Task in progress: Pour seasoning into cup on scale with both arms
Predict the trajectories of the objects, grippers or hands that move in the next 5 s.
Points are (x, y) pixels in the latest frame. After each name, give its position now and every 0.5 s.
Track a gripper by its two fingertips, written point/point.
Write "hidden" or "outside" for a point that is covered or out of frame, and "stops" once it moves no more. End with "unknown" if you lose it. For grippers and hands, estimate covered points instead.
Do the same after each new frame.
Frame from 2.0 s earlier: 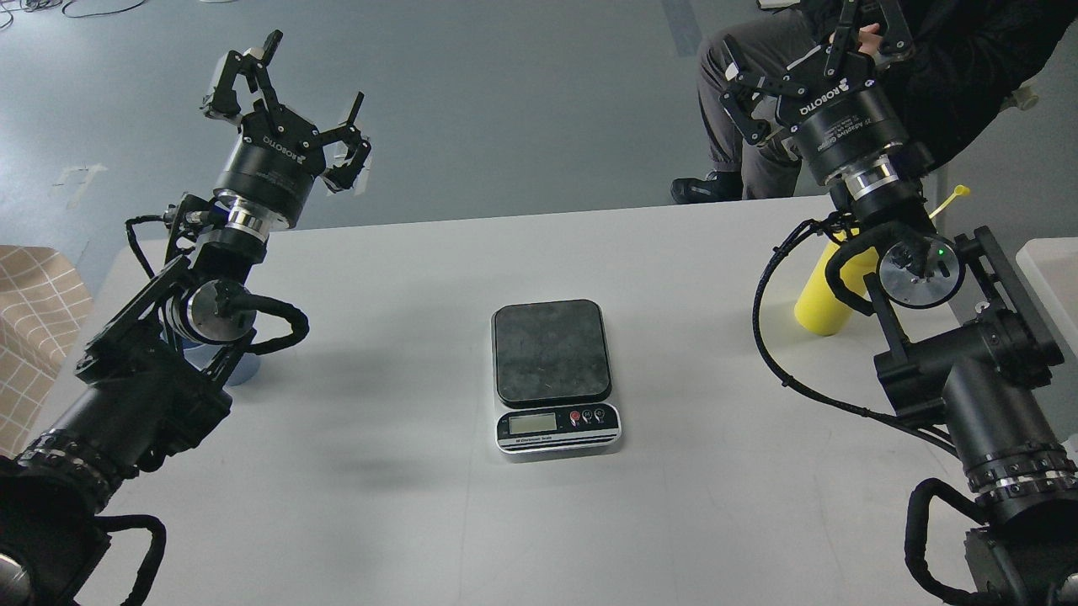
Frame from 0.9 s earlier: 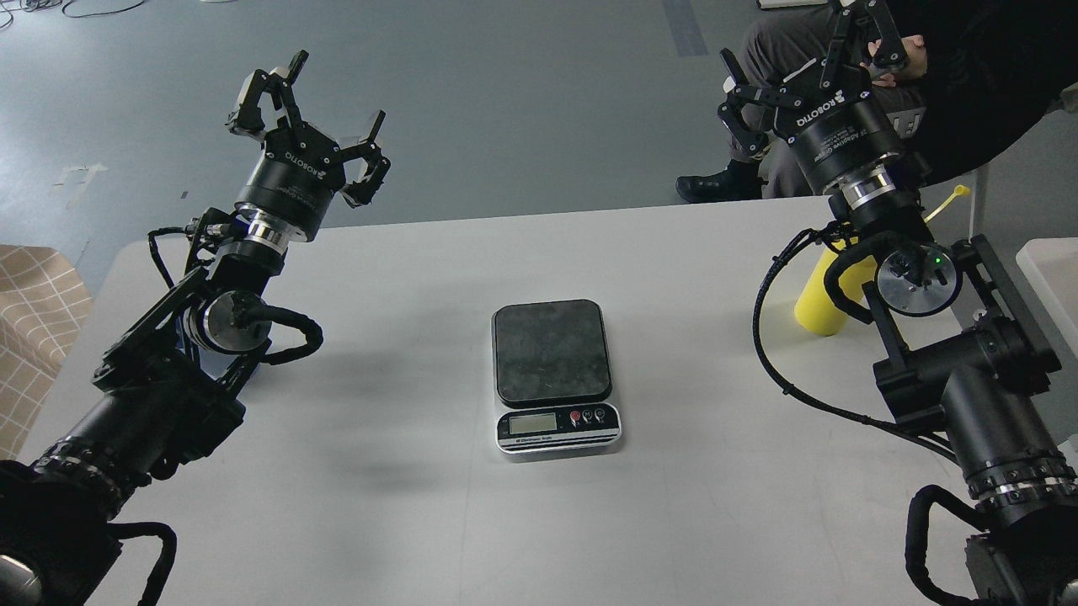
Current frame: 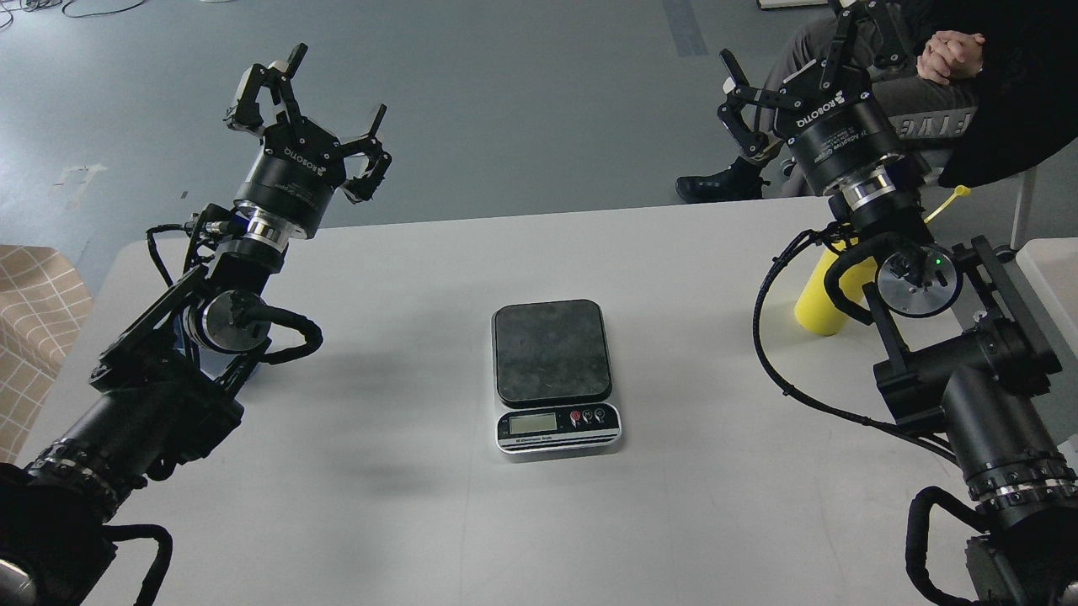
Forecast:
robot's left gripper: (297, 48)/(370, 102) (297, 48)/(369, 102) (298, 48)/(370, 102) (295, 46)/(368, 101) (295, 46)/(368, 100) (294, 46)/(367, 100) (294, 42)/(367, 97) (294, 40)/(367, 95) (299, 16)/(363, 79) (384, 60)/(367, 92) (291, 213)/(234, 182)

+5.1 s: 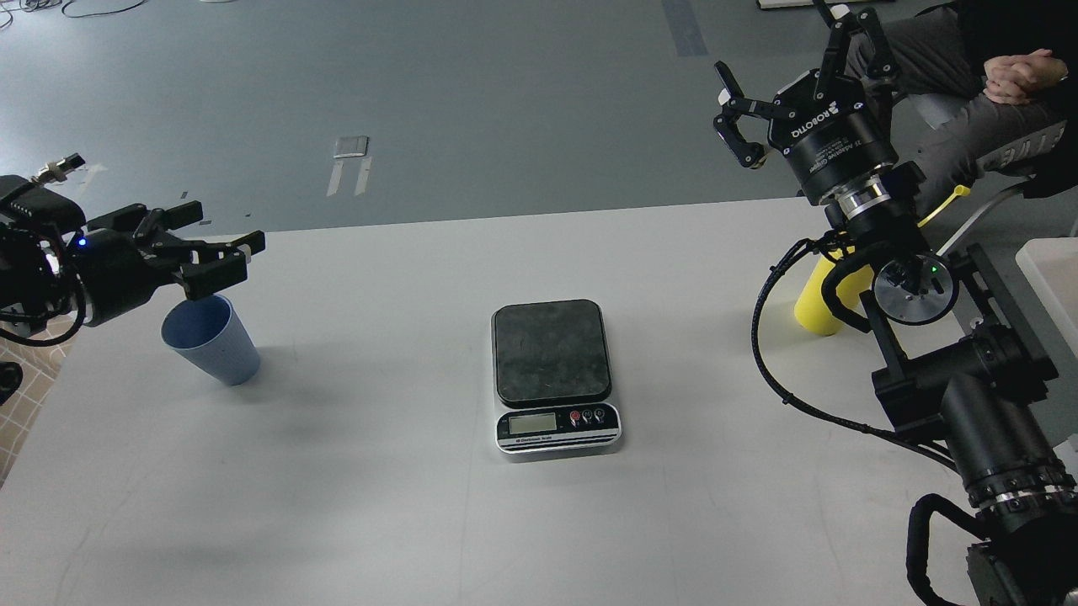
blue ribbed cup: (212, 338) (212, 338) (212, 338) (212, 338) (255, 279) (389, 165) (515, 218) (547, 266) (553, 290) (556, 310) (549, 312)
robot's left gripper: (263, 228)/(204, 200) (176, 278)/(113, 259) (195, 295)/(144, 285) (181, 305)/(177, 304) (188, 237)/(188, 237) (364, 123)/(364, 123) (499, 174)/(499, 174) (547, 239)/(547, 239) (553, 266)/(553, 266) (551, 265)/(551, 265) (542, 265)/(542, 265)

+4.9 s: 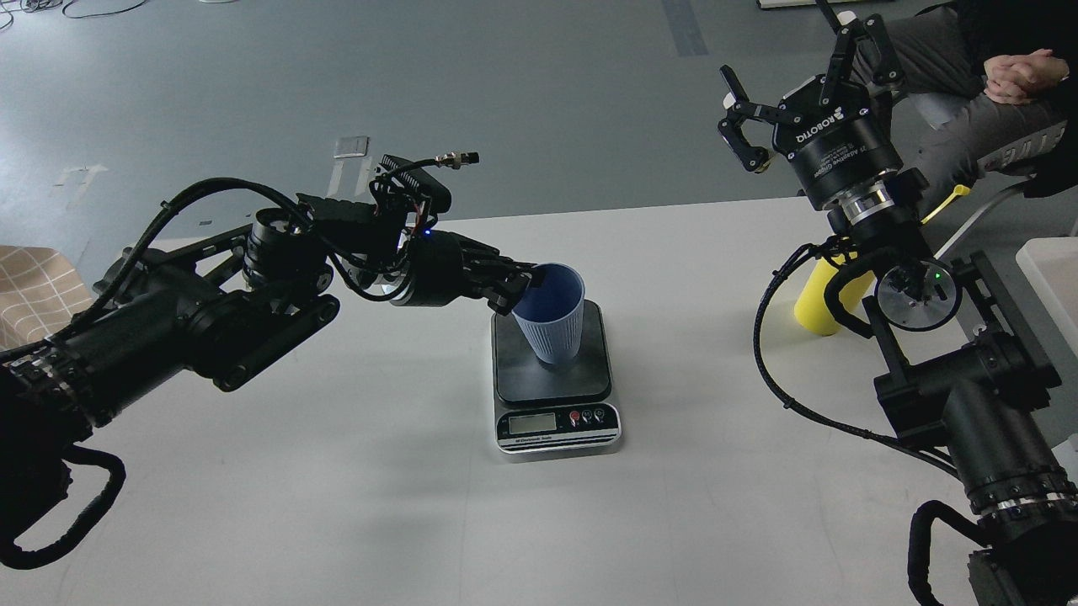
robot's left gripper: (543, 266)/(543, 266) (538, 268)/(538, 268) (547, 274)/(526, 256) (552, 261)/(514, 235) outside/(458, 34) (215, 15)/(291, 74) (221, 77)/(294, 127) stops
robot's right gripper: outside/(730, 60) outside/(730, 59) outside/(730, 57) outside/(731, 55) outside/(730, 59) outside/(729, 60) outside/(728, 35) (1050, 70)/(916, 117) outside/(967, 280) (997, 279)/(903, 286) (918, 275)/(837, 281)

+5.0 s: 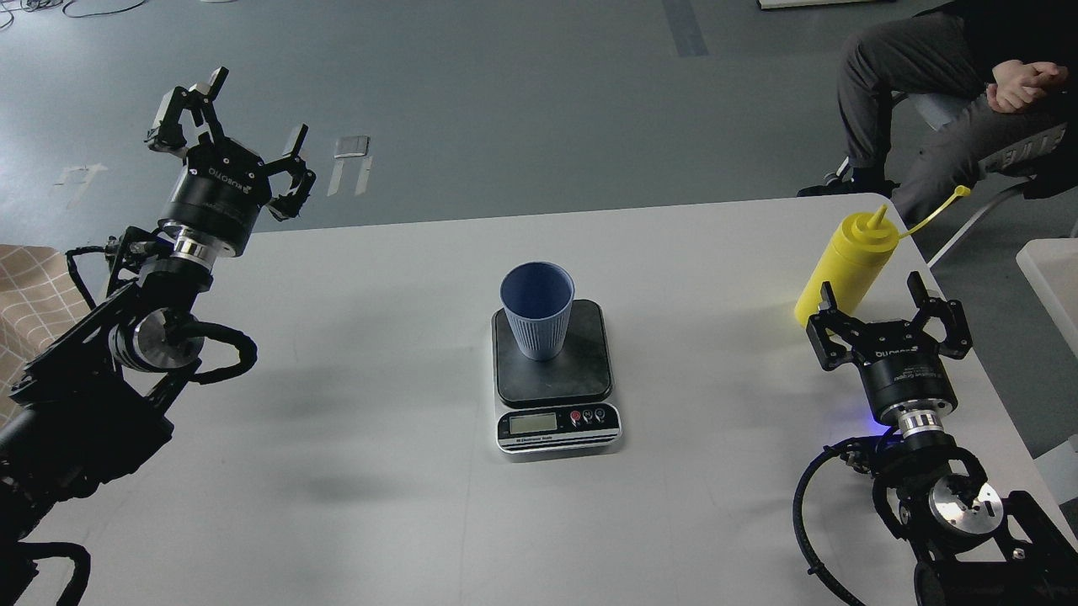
yellow squeeze bottle: (846, 273) (846, 273) (841, 266) (796, 175) (699, 89) (636, 111) (559, 144) (548, 170) (541, 179) (581, 114) (712, 72)
robot's left gripper: (217, 72)/(291, 123) (214, 71)/(288, 122) (212, 71)/(286, 122) (208, 68)/(284, 119) (207, 67)/(282, 117) (191, 66)/(268, 117) stops
robot's right gripper: (913, 276)/(833, 282) (901, 269)/(823, 275) (850, 242)/(830, 245) (810, 133)/(796, 140) (663, 85)/(665, 97) (592, 135)/(603, 137) (535, 173)/(548, 167) (536, 197)/(538, 196) (526, 212)/(526, 212) (559, 121)/(559, 121) (696, 48)/(693, 55)

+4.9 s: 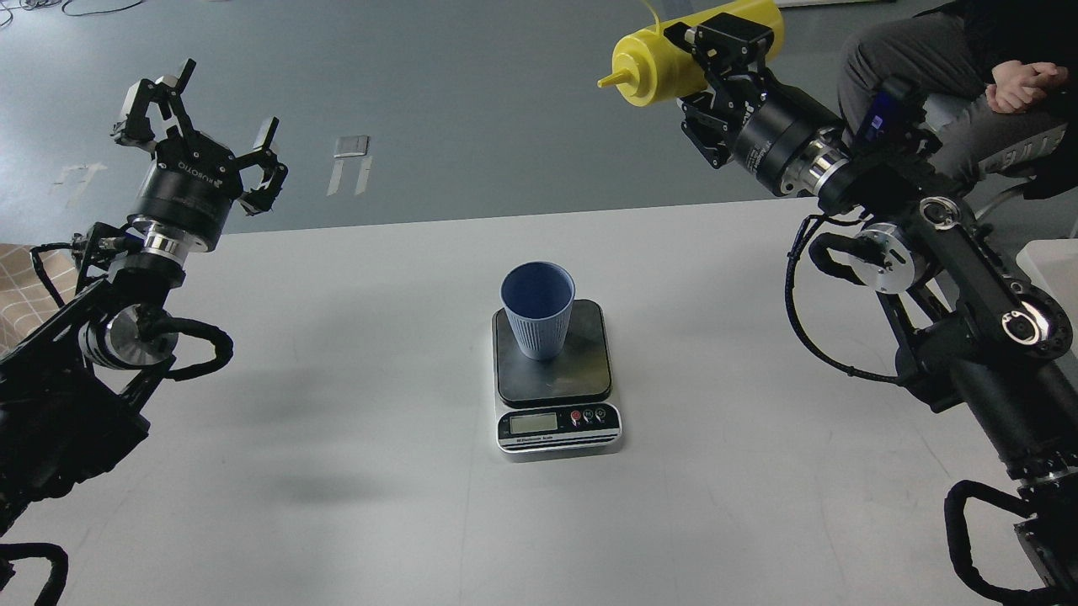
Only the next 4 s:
yellow squeeze bottle: (696, 50) (791, 171) (812, 223) (832, 275) (838, 298) (838, 306) stops
robot's right gripper: (668, 42)/(666, 49) (793, 139)/(776, 147) (850, 249)/(825, 253) (888, 264)/(812, 273) (891, 271)/(811, 282) (914, 308)/(830, 318) (925, 351)/(837, 361) (967, 286)/(863, 317) (1047, 23)/(918, 103)

